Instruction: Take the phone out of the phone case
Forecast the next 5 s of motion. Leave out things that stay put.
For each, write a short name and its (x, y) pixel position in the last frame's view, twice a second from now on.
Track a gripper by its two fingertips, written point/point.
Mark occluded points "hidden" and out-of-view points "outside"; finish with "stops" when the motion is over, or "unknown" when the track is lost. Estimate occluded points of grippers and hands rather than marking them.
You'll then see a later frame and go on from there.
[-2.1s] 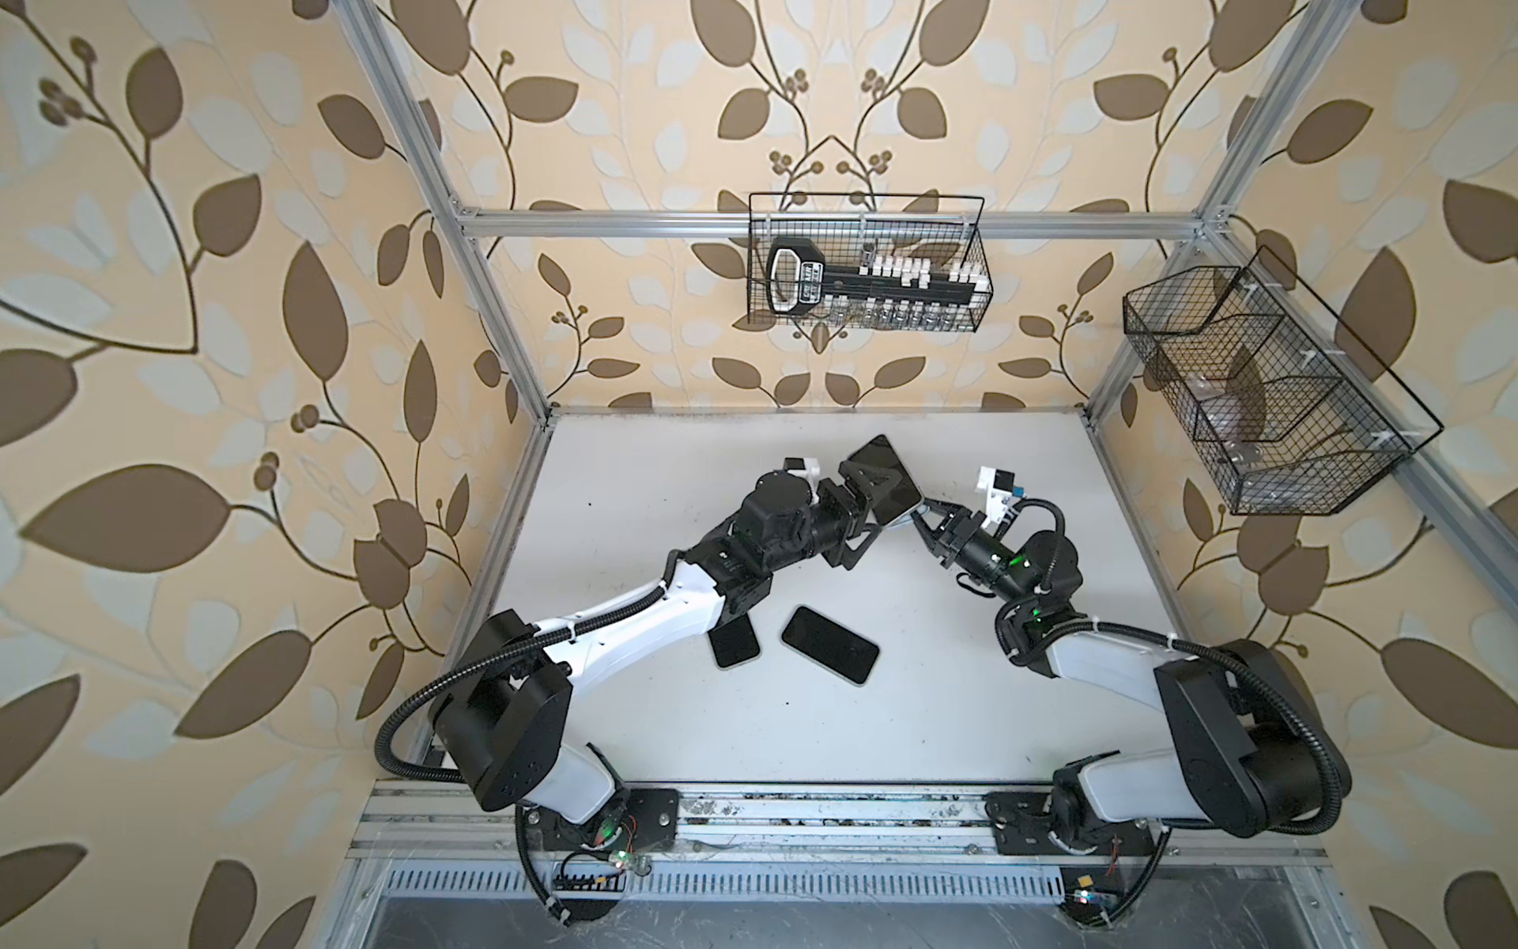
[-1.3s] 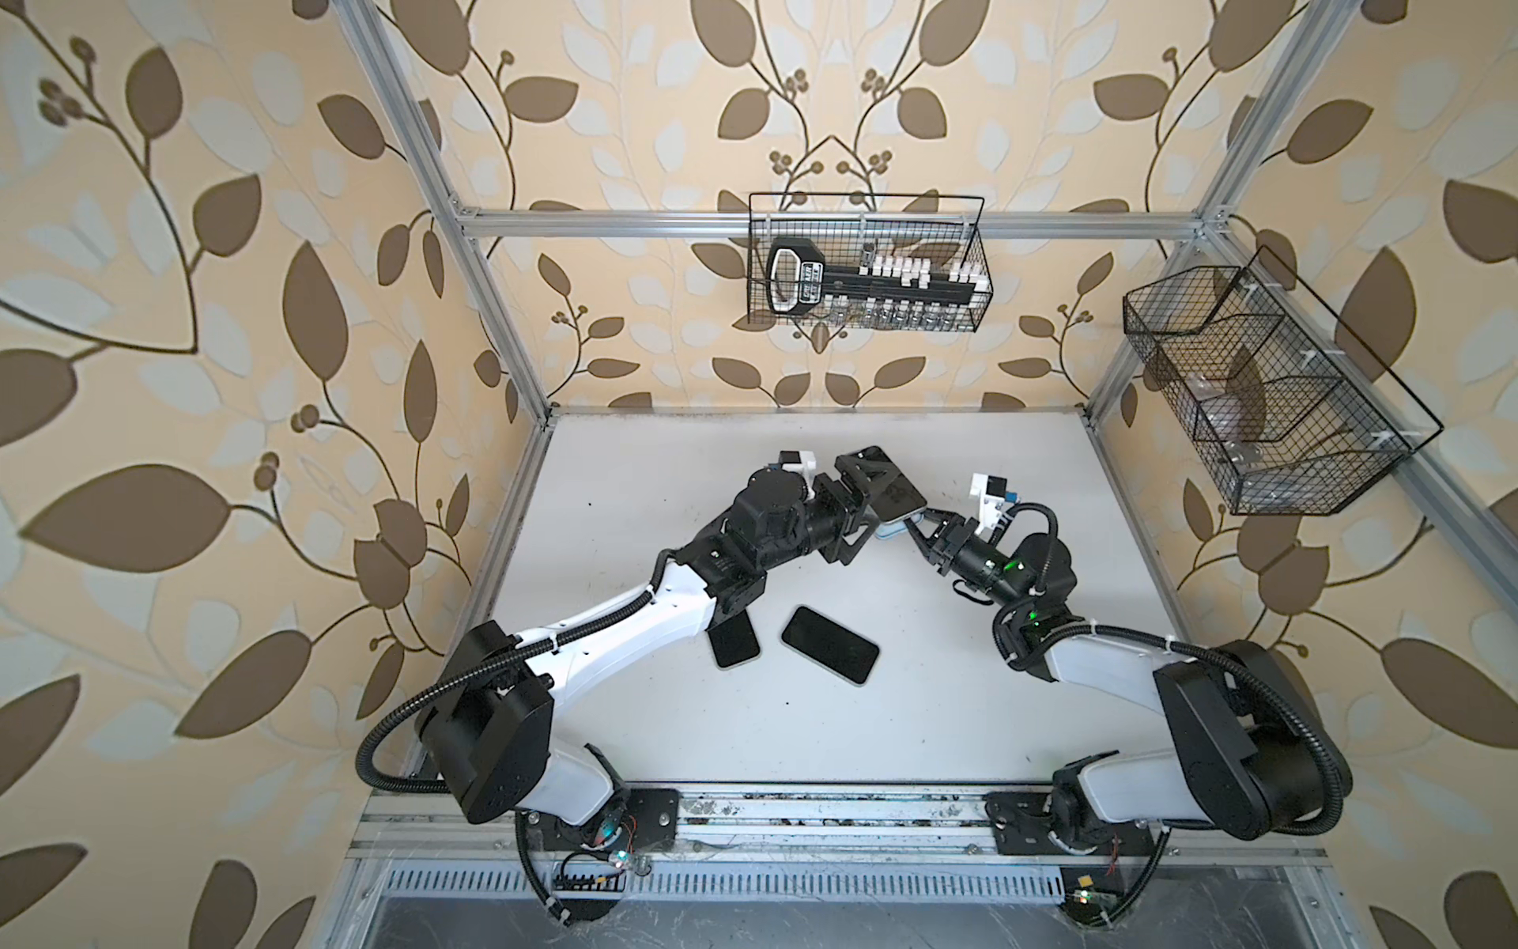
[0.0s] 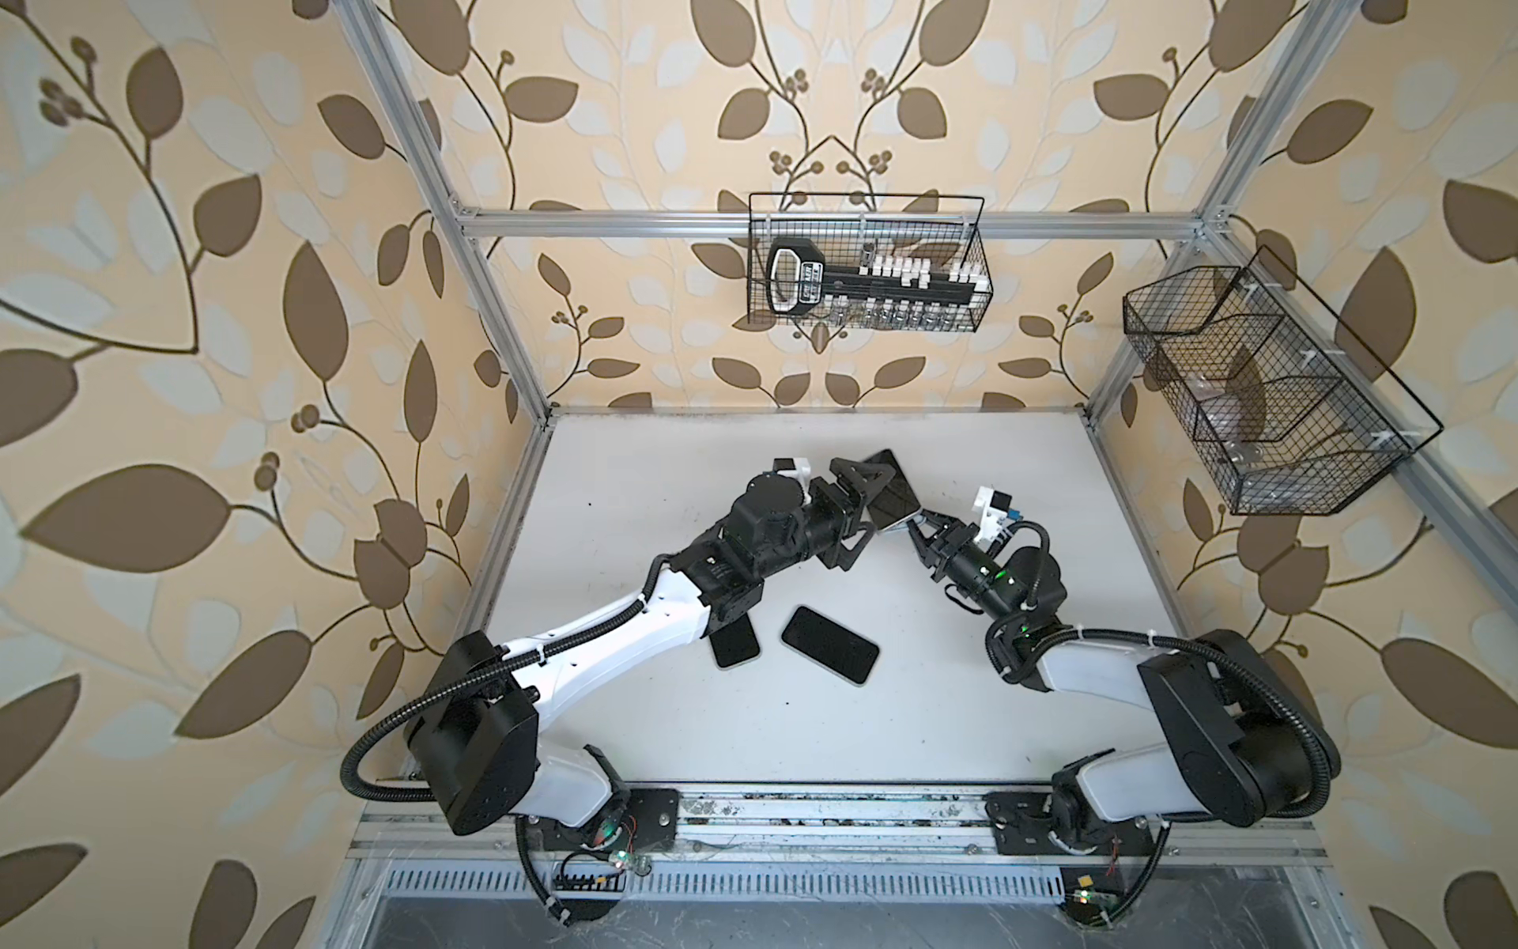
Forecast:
black smartphone: (882, 489) (882, 484) (885, 483) (885, 487) (884, 489) (882, 491) (883, 490) (888, 486) (892, 481) (895, 476) (871, 460)
light blue phone case: (882, 493) (882, 491) (885, 490) (885, 494) (884, 496) (882, 498) (883, 498) (886, 498) (907, 497) (940, 496) (962, 509)
left gripper: (894, 472)/(873, 529) (894, 477)/(878, 534) (897, 473)/(883, 530) (899, 475)/(884, 531) (898, 475)/(882, 528) (893, 481)/(879, 523) (890, 489)/(878, 516) (891, 492)/(883, 510) (895, 492)/(888, 506) (900, 490)/(893, 502) (874, 473)/(869, 485)
right gripper: (916, 510)/(906, 522) (913, 508)/(904, 522) (913, 506)/(904, 520) (913, 511)/(903, 523) (910, 516)/(900, 527) (908, 520)/(897, 529) (906, 519)/(897, 529) (904, 518)/(897, 527) (923, 516)/(916, 525) (955, 513)/(948, 523) (976, 522)/(971, 531)

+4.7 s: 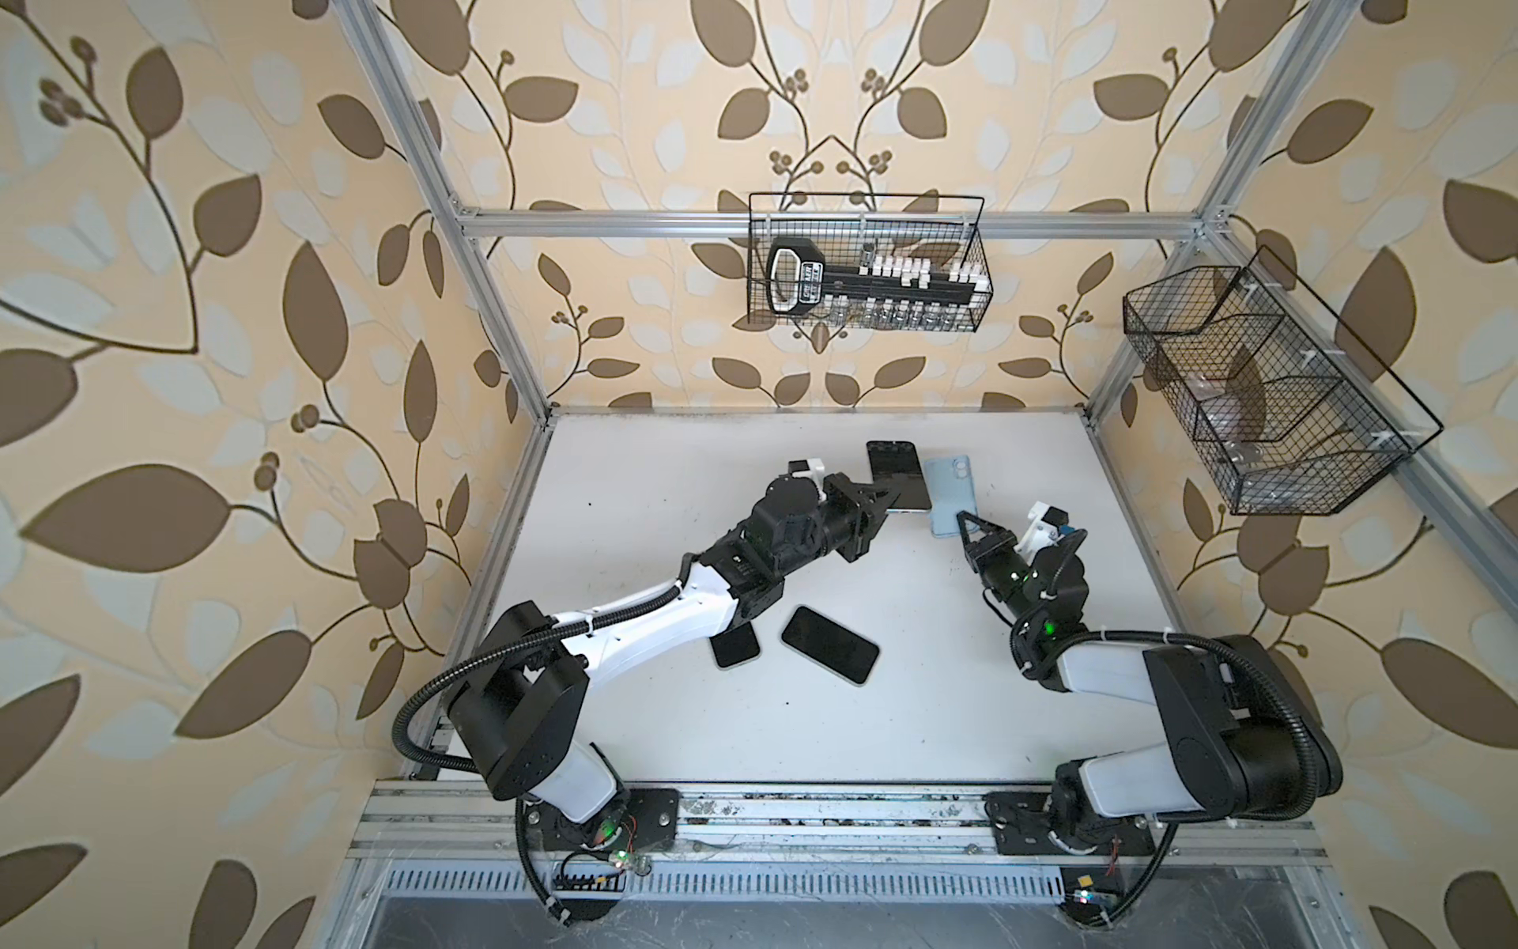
black smartphone: (897, 475) (859, 453) (847, 463) (852, 480) (882, 500) (909, 521) stops
light blue phone case: (951, 496) (968, 515) (972, 522) stops
left gripper: (901, 489)/(894, 501) (861, 465)/(856, 477) (851, 472)/(847, 484) (855, 489)/(850, 500) (882, 508)/(878, 517) (911, 528)/(904, 538) (917, 531)/(910, 543) (916, 528)/(909, 541) (916, 526)/(908, 542) (916, 524)/(906, 543) (865, 496)/(866, 522)
right gripper: (965, 512)/(958, 522) (982, 527)/(977, 536) (991, 531)/(987, 541) (1001, 531)/(999, 552) (1014, 512)/(1012, 550) (1011, 523)/(1015, 565) (1012, 534)/(1019, 577) (1017, 540)/(1025, 583) (1017, 545)/(1025, 588) (1011, 548)/(1022, 591) (960, 570)/(983, 612)

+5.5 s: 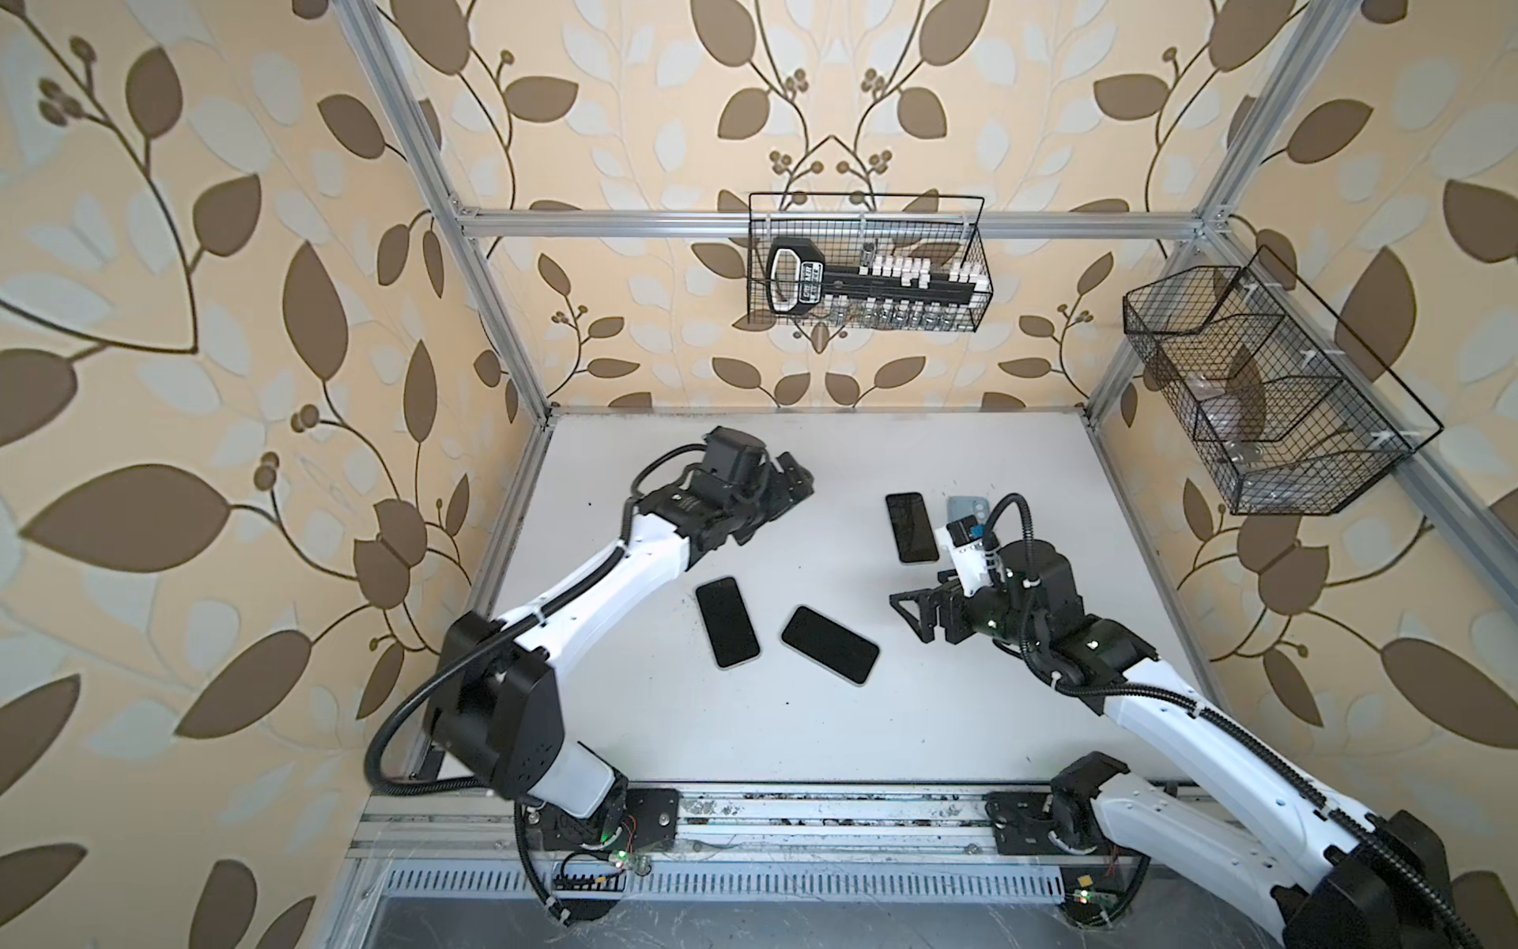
black smartphone in pale case: (830, 643) (830, 643) (830, 643) (830, 643) (831, 643) (834, 643) (837, 643) (841, 638) (842, 631) (839, 617) (838, 607)
left gripper: (792, 456)/(811, 486) (713, 481)/(739, 518) (665, 504)/(693, 543) (656, 508)/(685, 543) (653, 510)/(684, 543) (654, 511)/(686, 541) (655, 512)/(688, 539) (687, 531)/(692, 568) (728, 555)/(697, 607) (772, 558)/(748, 603) (806, 561)/(789, 599)
right gripper: (889, 598)/(925, 641) (860, 617)/(869, 655) (838, 632)/(821, 665) (831, 636)/(814, 666) (834, 635)/(817, 664) (840, 632)/(822, 662) (847, 629)/(828, 660) (851, 626)/(831, 655) (854, 622)/(832, 650) (854, 609)/(830, 636) (854, 599)/(828, 625)

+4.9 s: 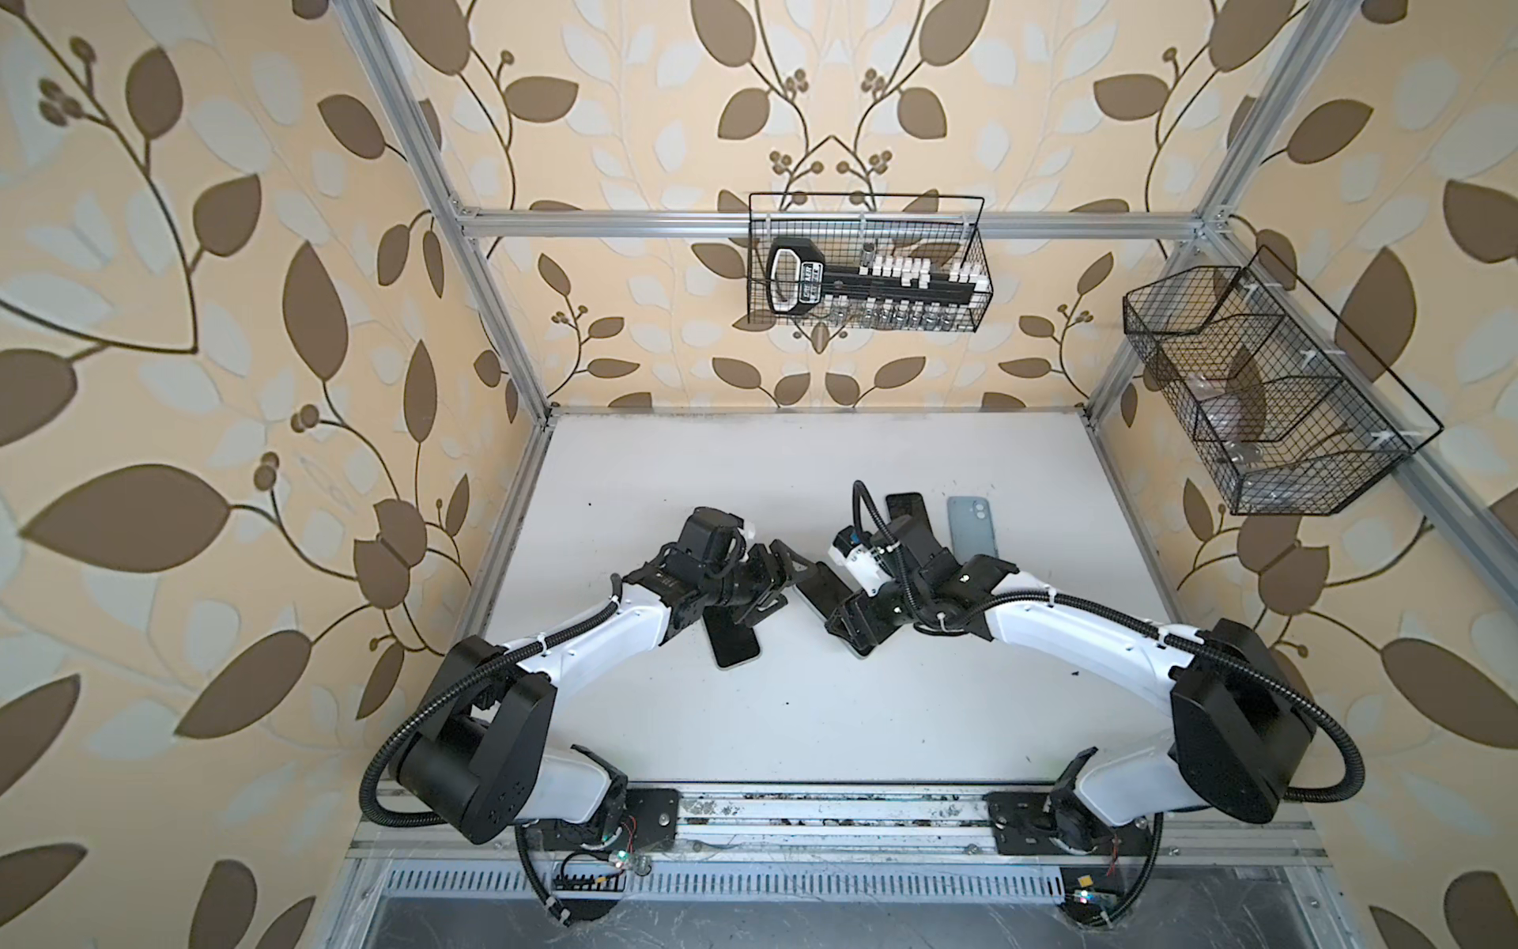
black smartphone in pale case: (837, 607) (842, 605) (840, 603) (837, 600) (837, 597) (828, 542) (817, 479) stops
left gripper: (804, 560)/(785, 600) (811, 564)/(798, 596) (813, 569)/(804, 587) (811, 572)/(804, 584) (811, 570)/(804, 582) (801, 522)/(794, 534) (791, 464)/(784, 479) stops
right gripper: (854, 600)/(828, 626) (854, 596)/(828, 622) (849, 593)/(823, 619) (847, 589)/(821, 617) (847, 581)/(819, 606) (866, 564)/(854, 582) (884, 545)/(891, 557) (848, 536)/(855, 548) (842, 517)/(846, 529) stops

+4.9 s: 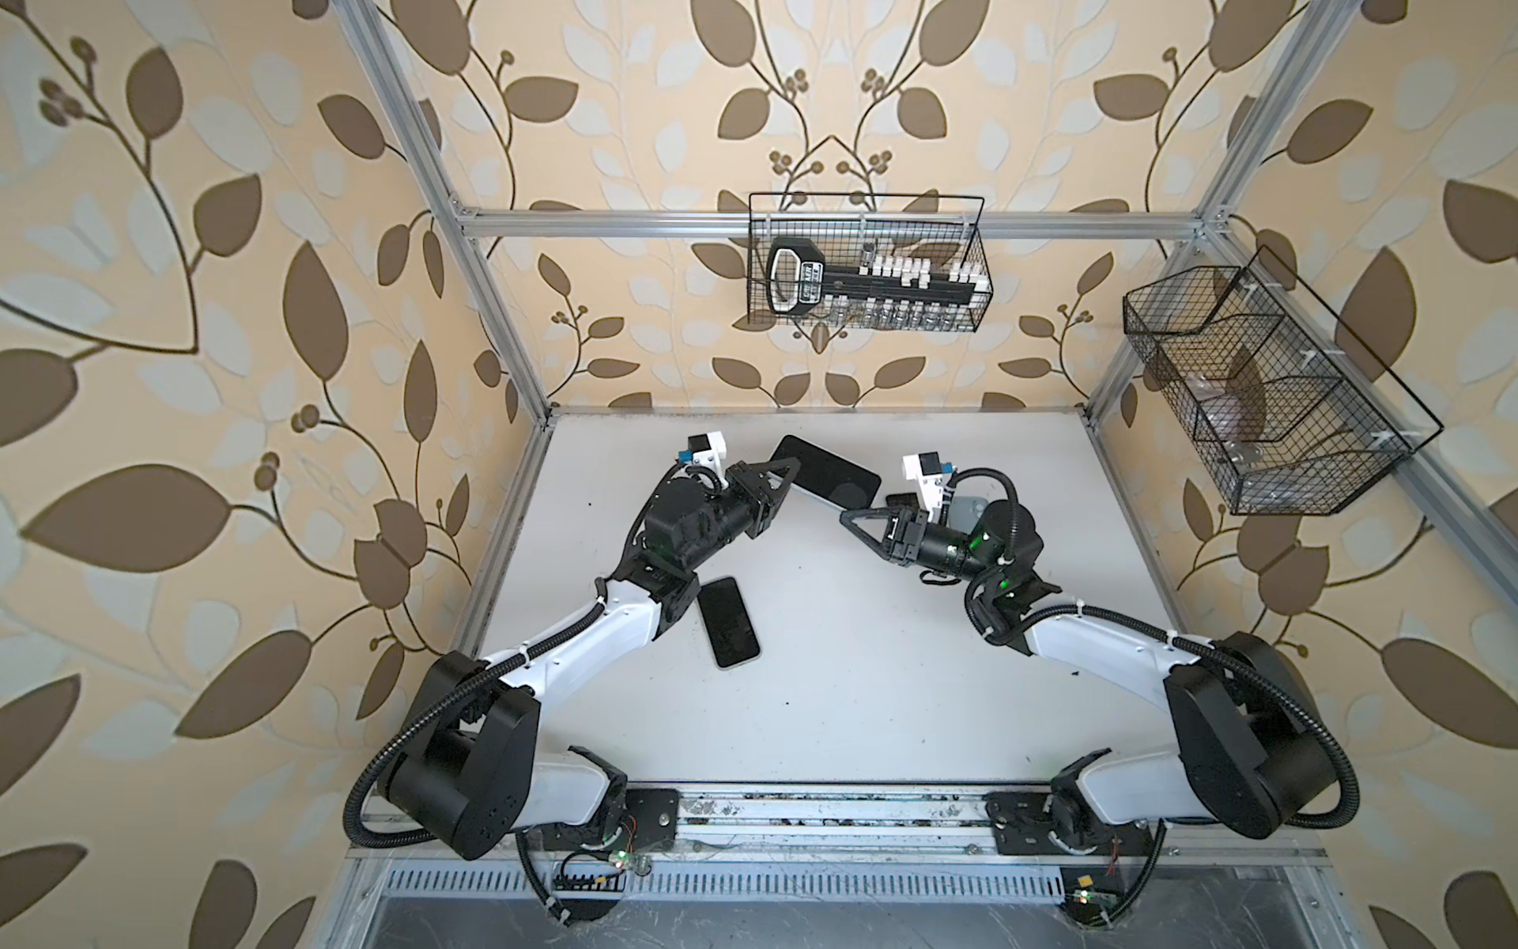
right gripper: (840, 512)/(844, 524) (840, 512)/(844, 524) (841, 514)/(846, 526) (845, 518)/(850, 530) (845, 522)/(850, 534) (846, 526)/(851, 538) (851, 529)/(856, 540) (860, 535)/(864, 546) (877, 541)/(879, 553) (899, 534)/(894, 553) (916, 505)/(901, 543)

